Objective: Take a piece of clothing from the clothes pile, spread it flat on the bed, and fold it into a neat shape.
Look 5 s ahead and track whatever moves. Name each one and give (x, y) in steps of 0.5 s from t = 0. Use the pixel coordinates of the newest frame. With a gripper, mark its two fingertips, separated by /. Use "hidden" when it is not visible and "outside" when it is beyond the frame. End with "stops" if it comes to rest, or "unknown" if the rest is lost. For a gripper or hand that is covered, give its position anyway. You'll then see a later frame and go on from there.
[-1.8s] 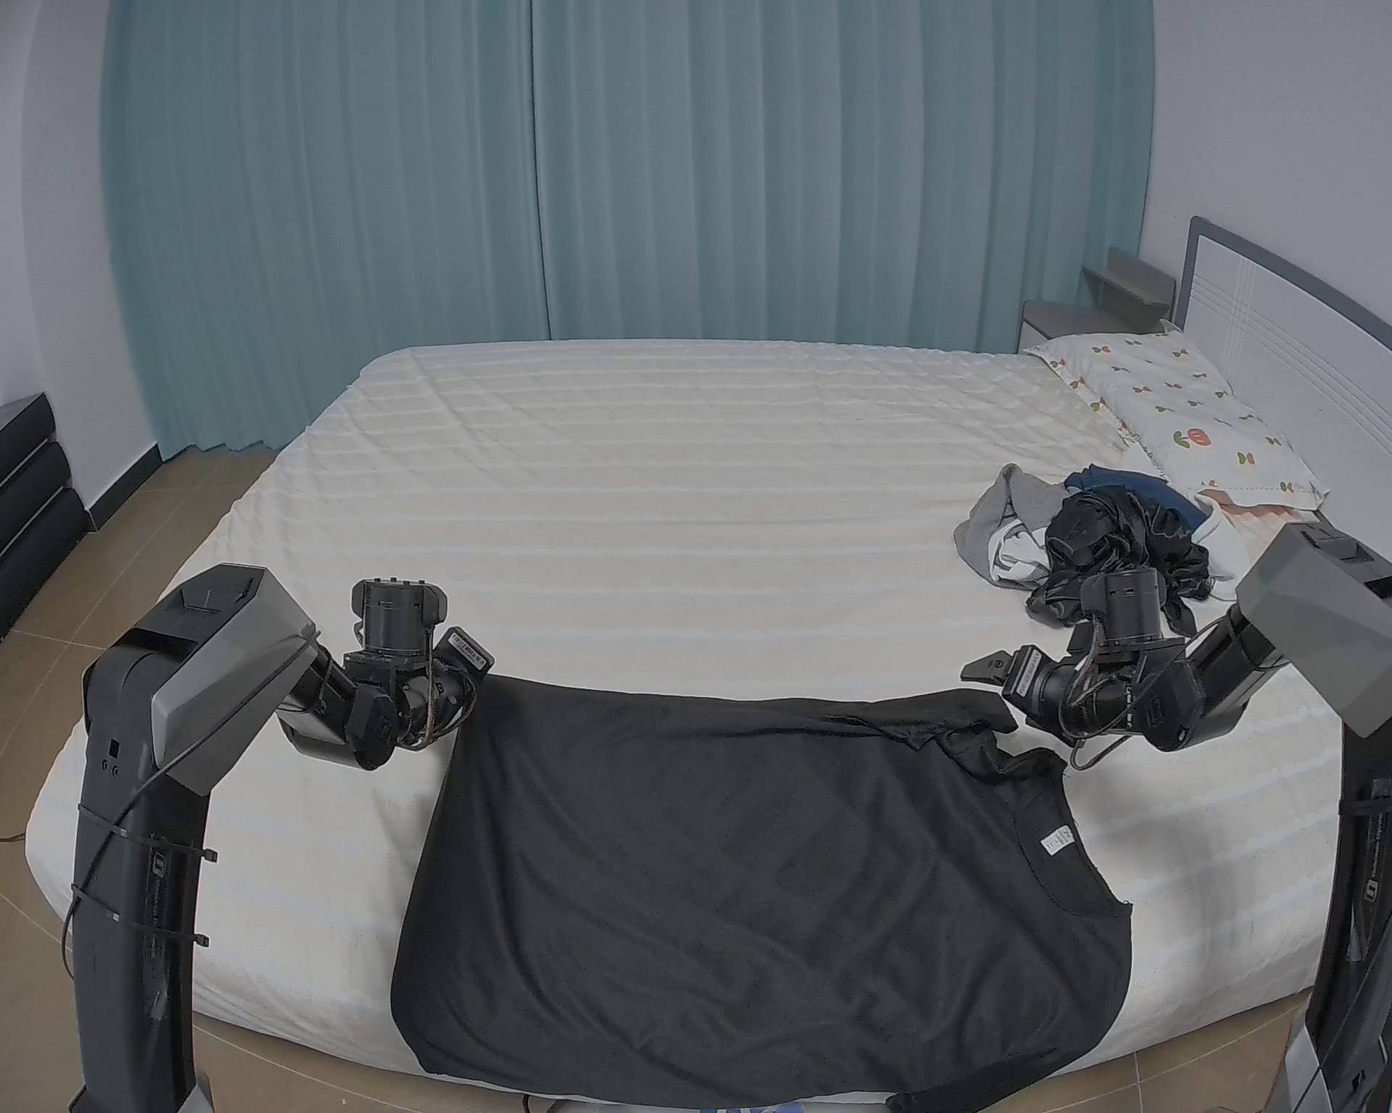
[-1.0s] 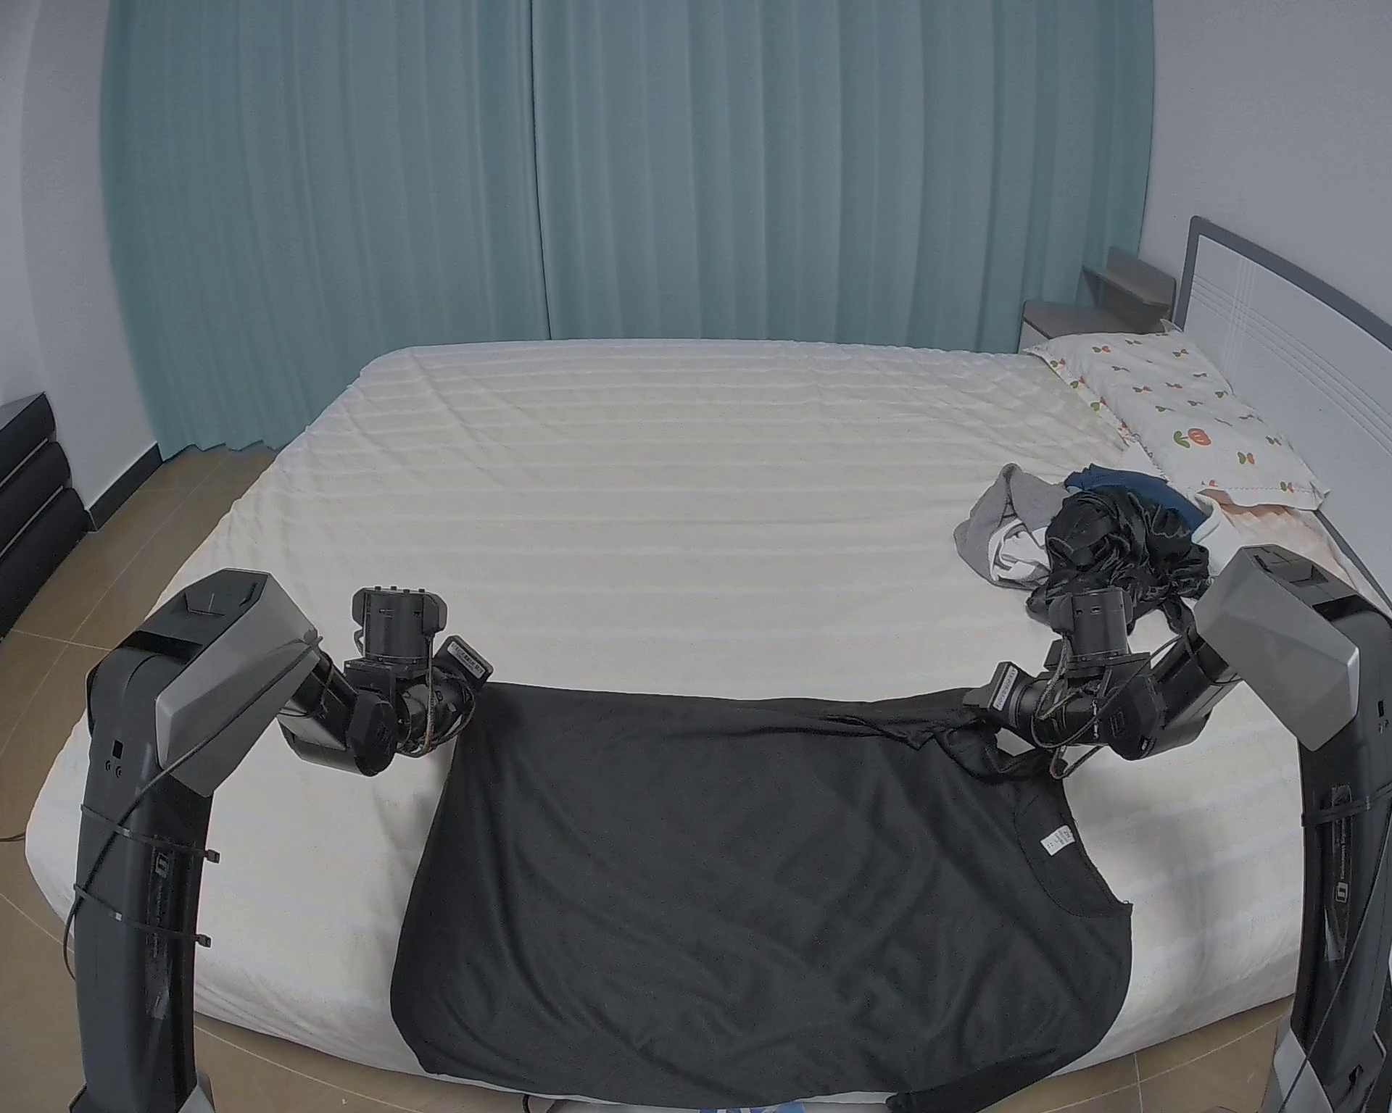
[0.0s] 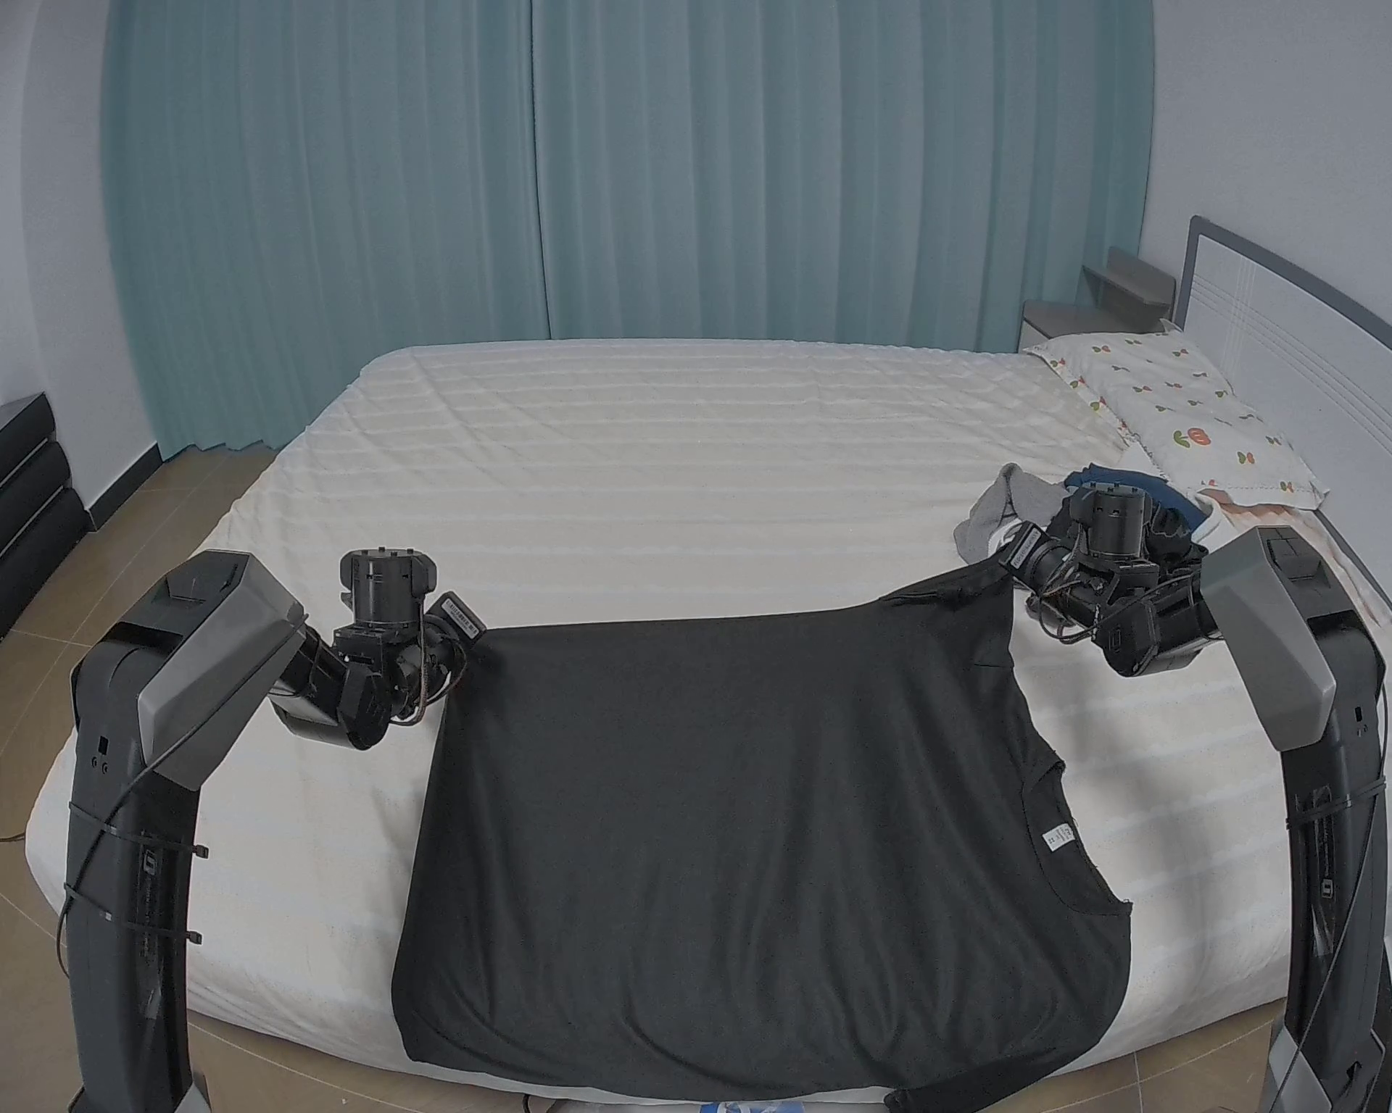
black T-shirt: (759, 852) (755, 815) (757, 829) (755, 843) stops
robot's left gripper: (450, 624)/(454, 620) (451, 611)/(454, 608) (454, 643)/(473, 626) (426, 674)/(481, 620) (415, 690)/(464, 631) (413, 688)/(462, 628) (419, 697)/(464, 632) (423, 699)/(466, 632) (421, 704)/(465, 637) (424, 708)/(468, 642) (431, 712)/(475, 645)
robot's right gripper: (1022, 542)/(1025, 545) (1028, 516)/(1031, 519) (987, 536)/(1005, 551) (962, 576)/(1015, 617) (960, 612)/(999, 640) (1004, 602)/(1007, 605) (957, 611)/(1007, 650) (976, 636)/(980, 639) (1008, 623)/(1011, 626) (988, 601)/(1036, 642) (970, 582)/(1021, 625)

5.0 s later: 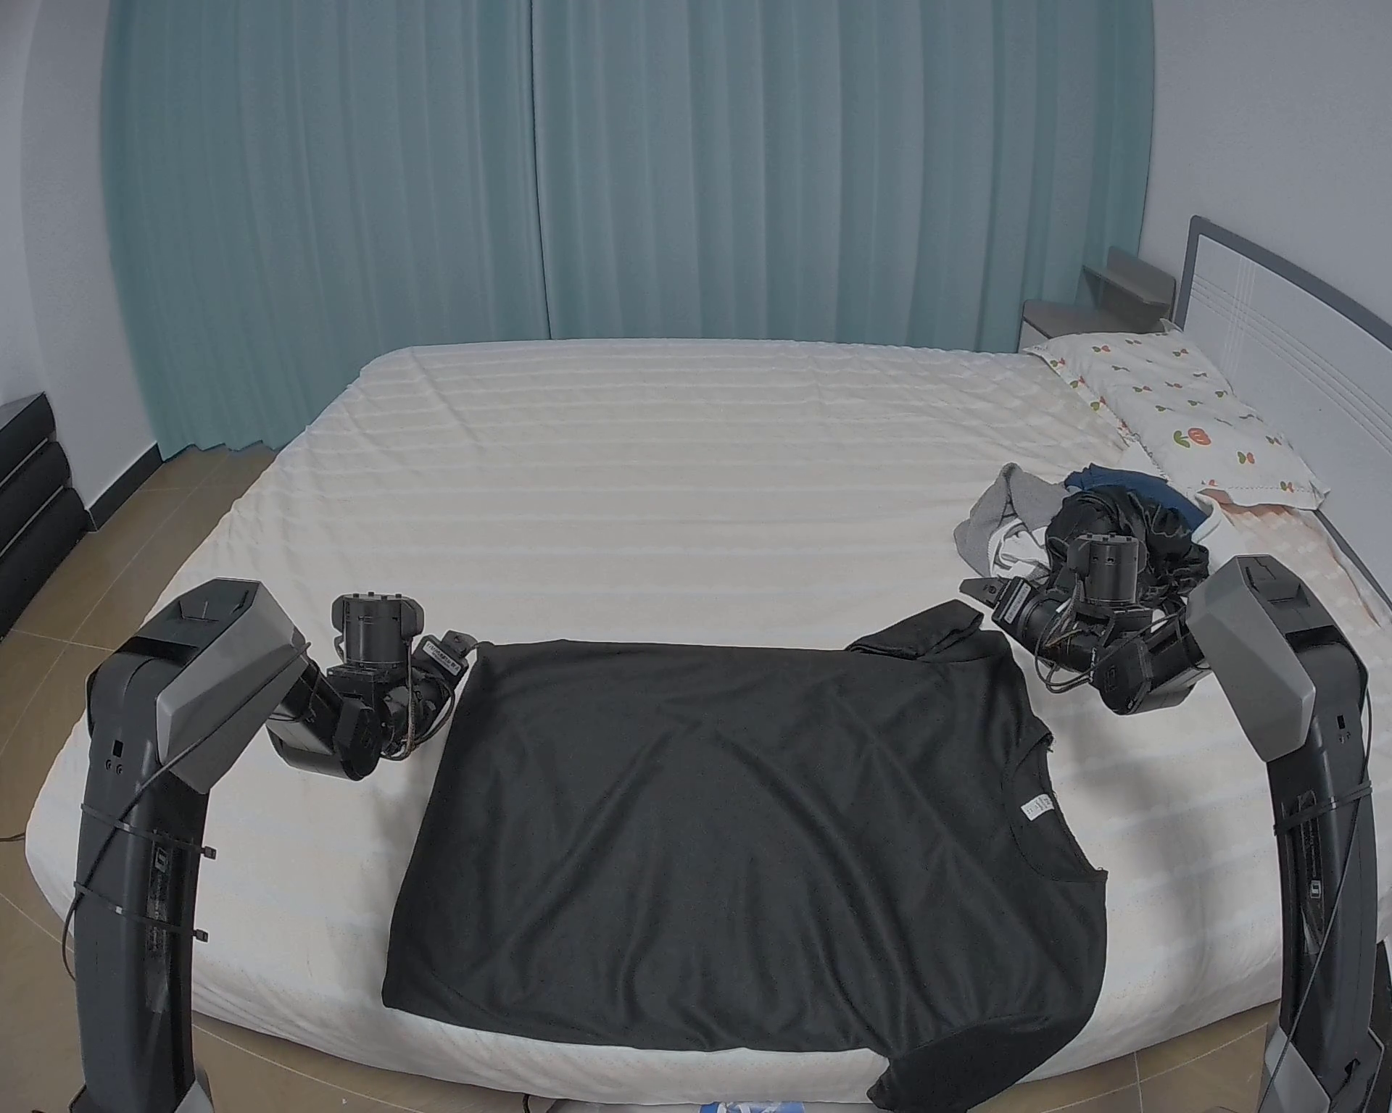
black T-shirt: (757, 841) (757, 841) (762, 837) (763, 836) (761, 839) (759, 841) (762, 820) (766, 785) stops
robot's left gripper: (431, 712)/(475, 645) (431, 712)/(476, 645) (431, 711)/(475, 644) (430, 710)/(475, 643) (430, 711)/(474, 644) (420, 698)/(463, 628) (403, 765)/(451, 692) (417, 890)/(483, 828) (403, 916)/(478, 865) (395, 925)/(473, 877) (426, 912)/(430, 909)
robot's right gripper: (970, 583)/(1021, 627) (983, 619)/(1014, 644) (1006, 591)/(1009, 594) (1012, 577)/(1015, 580) (1008, 604)/(1029, 621) (1027, 641)/(1078, 685) (1060, 698)/(1109, 751) (1066, 730)/(1110, 786) (1065, 744)/(1109, 799) (1063, 753)/(1108, 807) (1047, 814)/(1101, 852)

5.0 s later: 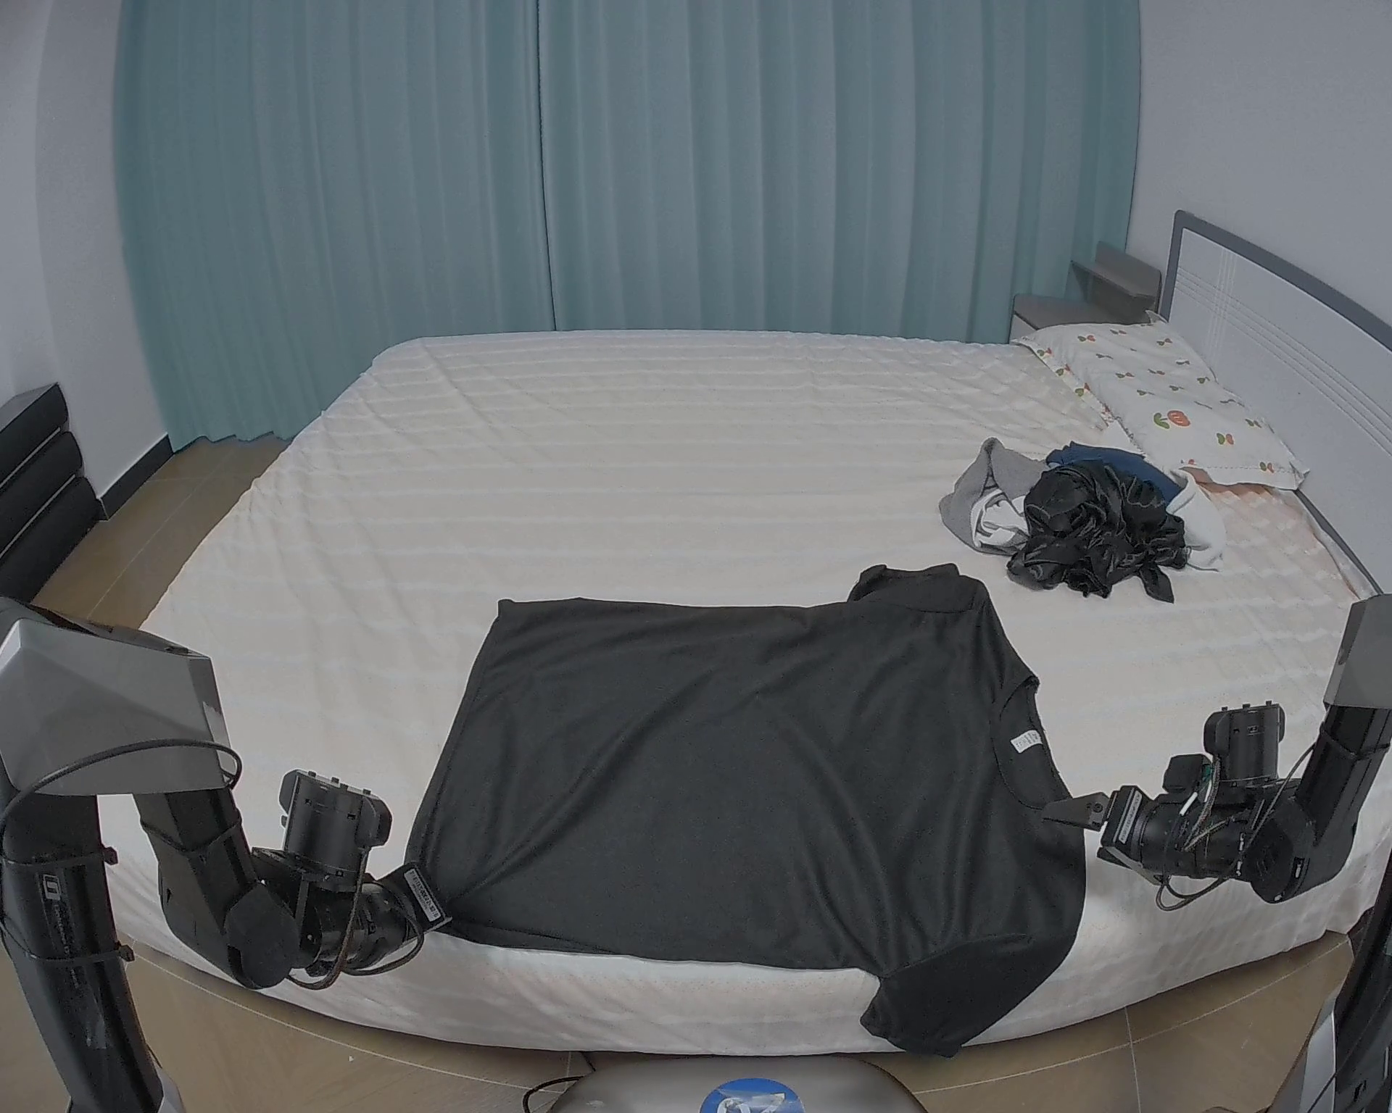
black T-shirt: (766, 778) (766, 778) (765, 779) (764, 780) (763, 780) (766, 790) (768, 791) (768, 802) (768, 824) (768, 846) (768, 859)
robot's left gripper: (426, 912)/(431, 909) (425, 915)/(430, 912) (425, 915)/(430, 912) (425, 916)/(430, 913) (421, 933)/(426, 931) (418, 956)/(424, 954) (409, 958)/(439, 949) (376, 942)/(466, 910) (379, 871)/(458, 818) (398, 775)/(469, 712) (430, 645)/(489, 581)
robot's right gripper: (1048, 811)/(1101, 849) (1049, 853)/(1070, 865) (1060, 863)/(1075, 870) (1031, 856)/(1085, 883) (1071, 881)/(1074, 883) (1111, 862)/(1114, 863) (1101, 861)/(1120, 868) (1088, 822)/(1143, 853) (1094, 799)/(1145, 835) (1089, 802)/(1141, 837) (1083, 803)/(1134, 840)

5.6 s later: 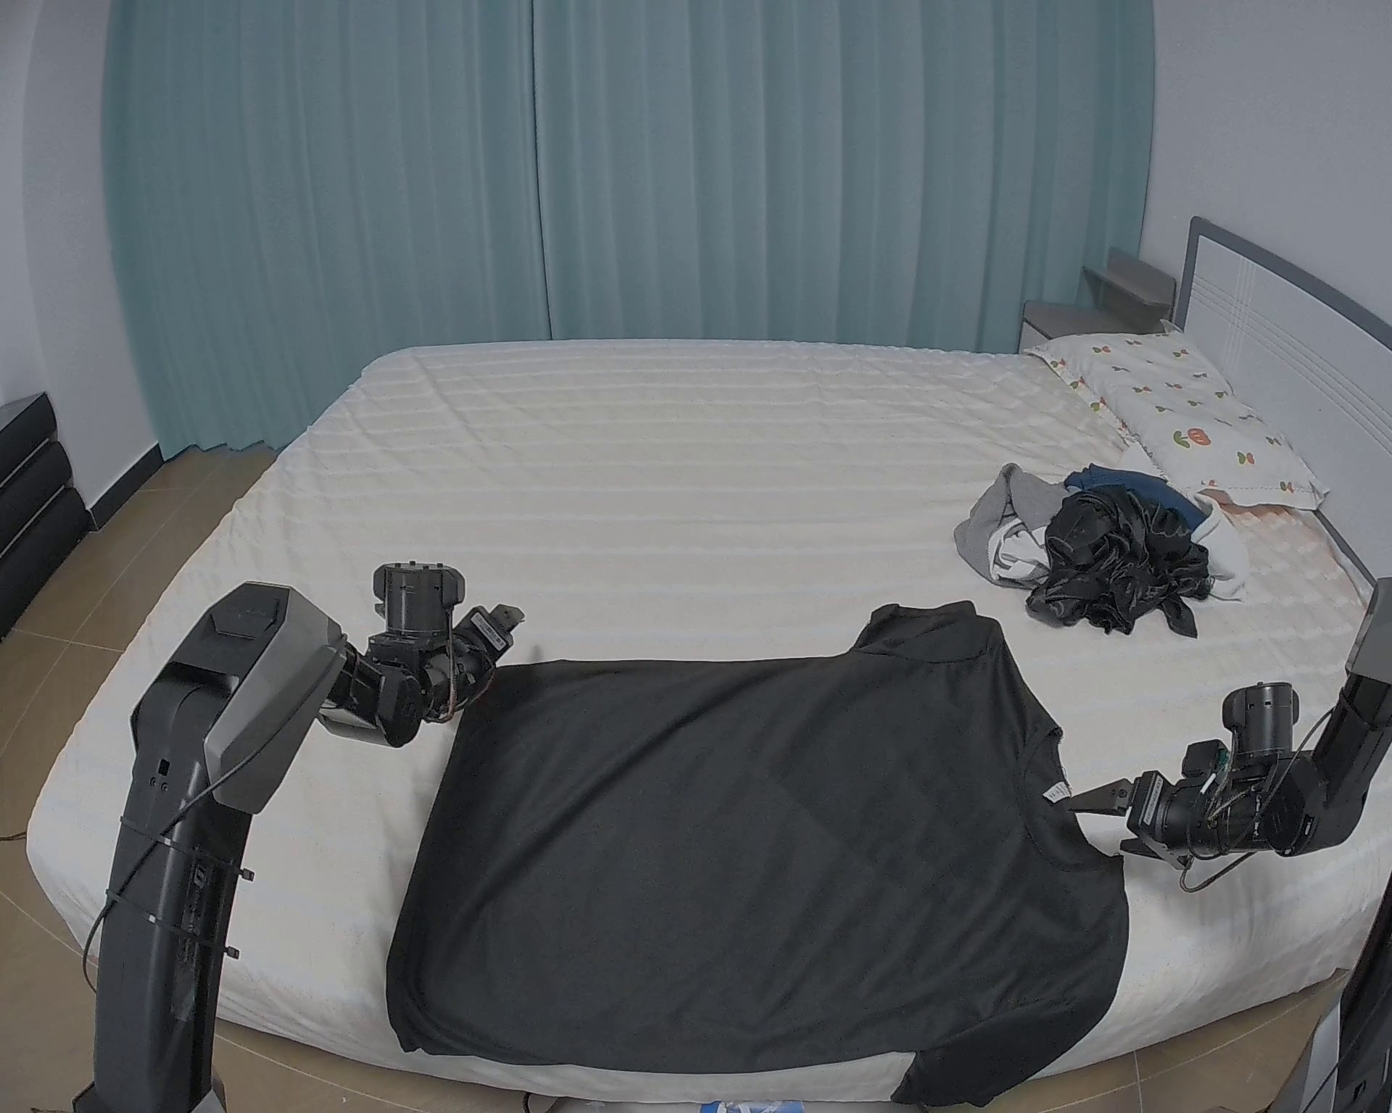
black T-shirt: (768, 859) (768, 859) (766, 856) (766, 856) (766, 856) (766, 856) (766, 854) (766, 830) (767, 793) (768, 763) (768, 763)
robot's left gripper: (465, 675)/(520, 619) (484, 664)/(497, 650) (472, 644)/(476, 640) (468, 644)/(472, 641) (464, 648)/(470, 641) (432, 677)/(480, 616) (408, 697)/(459, 626) (408, 787)/(461, 717) (413, 851)/(471, 811) (415, 889)/(481, 875) (411, 899)/(480, 887)

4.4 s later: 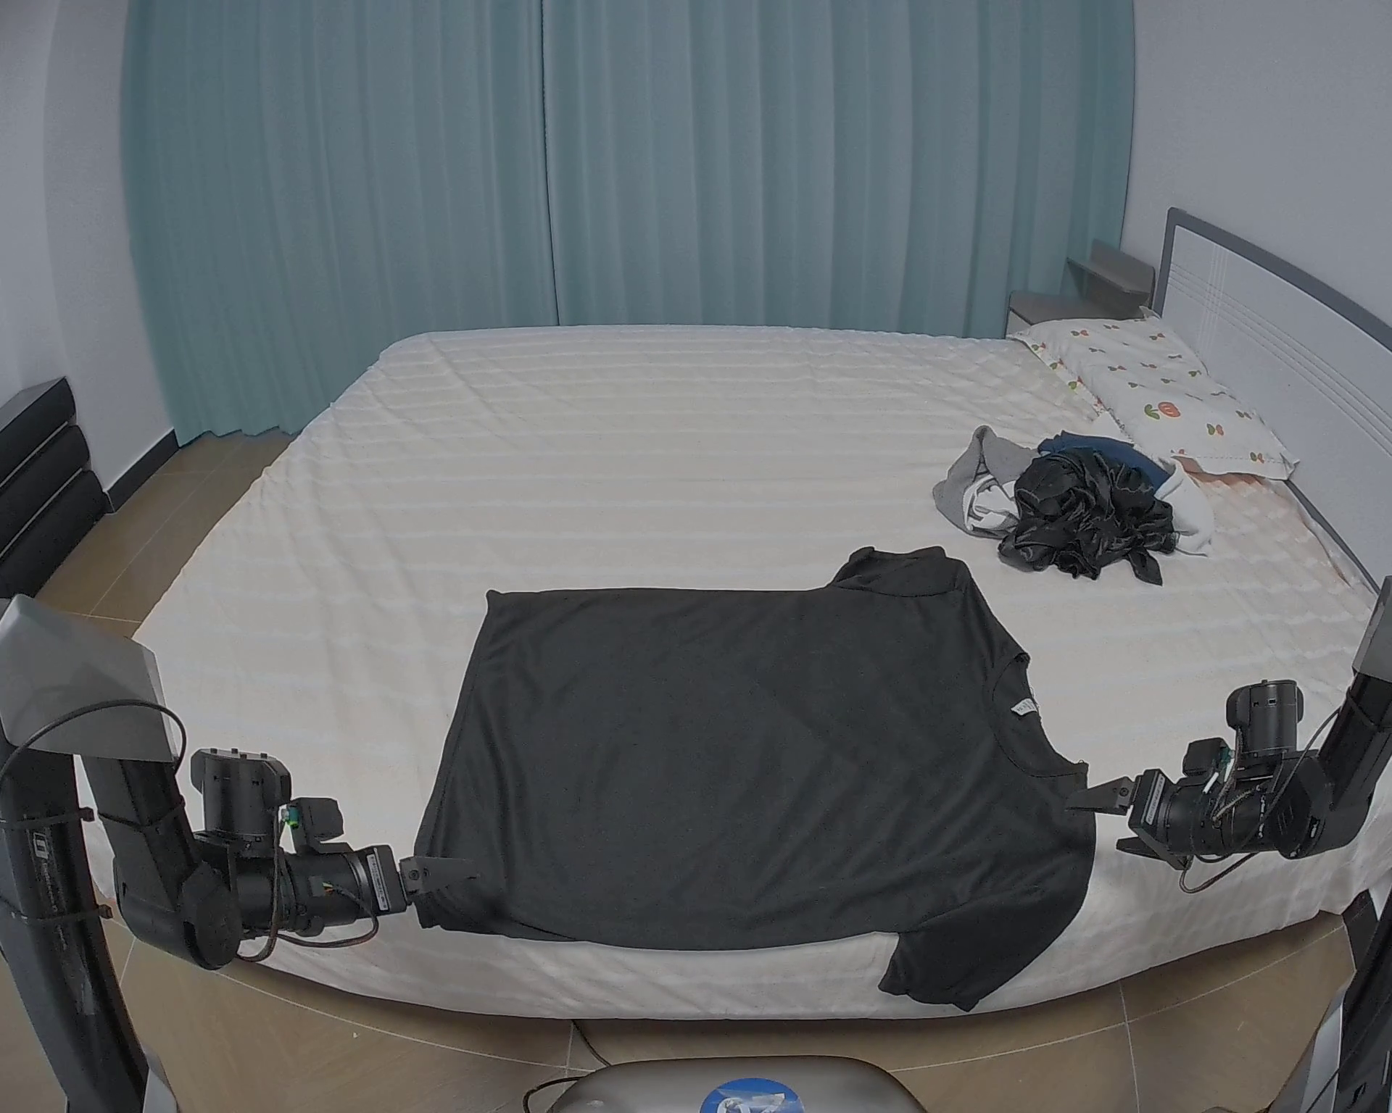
robot's left gripper: (412, 885)/(477, 871) (412, 898)/(481, 885) (427, 894)/(500, 885) (457, 901)/(476, 899) (447, 913)/(452, 912) (445, 900)/(450, 898) (442, 894)/(446, 892) (439, 888)/(443, 886) stops
robot's right gripper: (1073, 797)/(1122, 837) (1073, 797)/(1122, 837) (1073, 796)/(1122, 836) (1074, 794)/(1123, 834) (1072, 800)/(1122, 840) (1052, 814)/(1104, 851) (1068, 815)/(1081, 823) (1071, 731)/(1074, 733) (1030, 712)/(1069, 741) (1033, 780)/(1083, 812) (1013, 837)/(1066, 855)

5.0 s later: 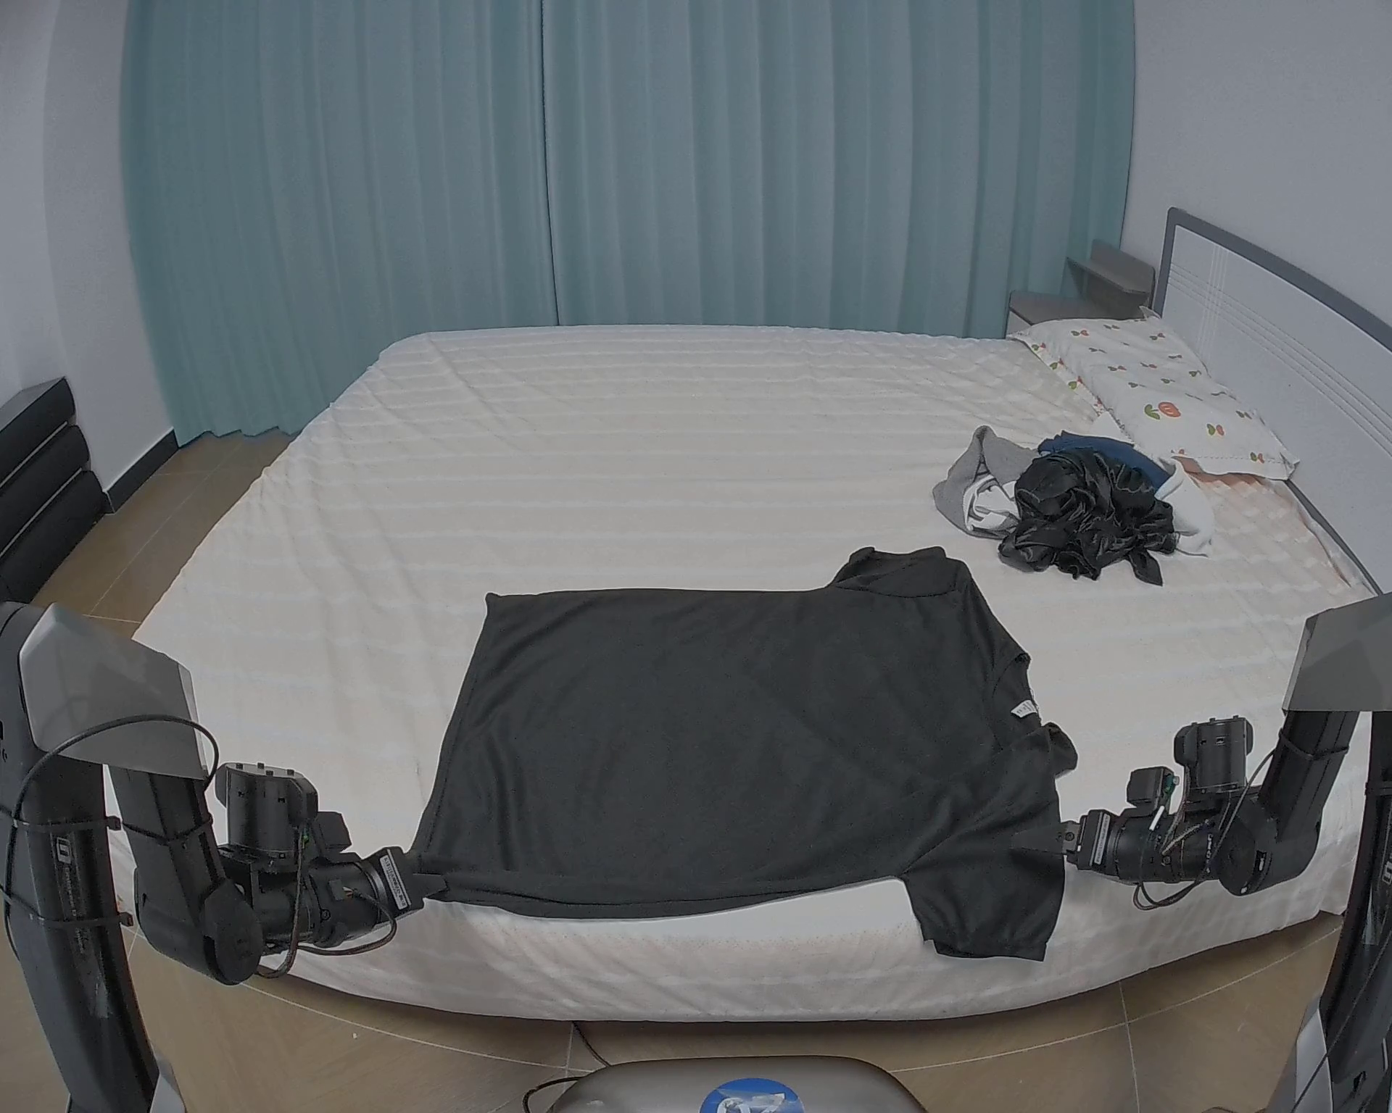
black T-shirt: (763, 746) (763, 746) (768, 746) (768, 754) (767, 764) (763, 778) (757, 800) (766, 789) (766, 772) (767, 755) (767, 741)
robot's left gripper: (437, 883)/(442, 880) (437, 882)/(441, 880) (433, 876)/(438, 873) (422, 884)/(427, 882) (396, 913)/(402, 913) (393, 942)/(399, 943) (390, 977)/(397, 979) (396, 930)/(402, 930) (403, 863)/(409, 862) (397, 823)/(403, 820) (378, 816)/(384, 813)
robot's right gripper: (1013, 837)/(1066, 855) (1044, 841)/(1047, 842) (1080, 848)/(1083, 849) (1108, 873)/(1111, 873) (1110, 889)/(1113, 889) (1110, 911)/(1113, 911) (1118, 935)/(1121, 935) (1125, 889)/(1128, 888) (1107, 807)/(1109, 806) (1108, 774)/(1111, 774) (1122, 793)/(1124, 793)

